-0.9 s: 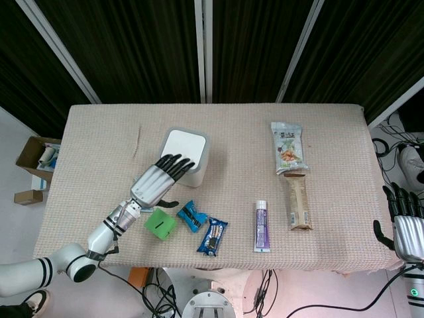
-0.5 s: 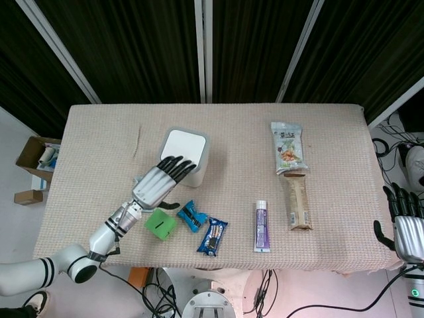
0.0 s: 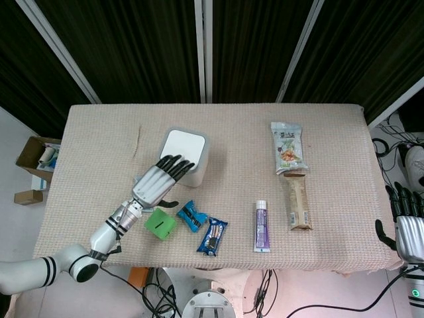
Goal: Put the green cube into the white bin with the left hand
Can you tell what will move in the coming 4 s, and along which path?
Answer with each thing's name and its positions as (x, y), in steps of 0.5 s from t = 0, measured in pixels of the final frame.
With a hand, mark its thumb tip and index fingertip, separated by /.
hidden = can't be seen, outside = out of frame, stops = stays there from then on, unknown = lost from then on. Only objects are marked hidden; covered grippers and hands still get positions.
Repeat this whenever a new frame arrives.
green cube: (160, 224) (160, 224) (160, 224) (161, 224) (162, 224) (163, 210) (177, 163) (189, 151) (186, 156)
white bin lid: (183, 149) (184, 145) (188, 130) stops
left robot hand: (178, 203)/(194, 164) (173, 204)/(188, 164) (156, 216)/(170, 175) (163, 247)/(183, 211) (160, 238)/(182, 212) (167, 221)/(179, 200) (183, 175)/(191, 152) (195, 165)/(206, 127) (180, 179)/(192, 136)

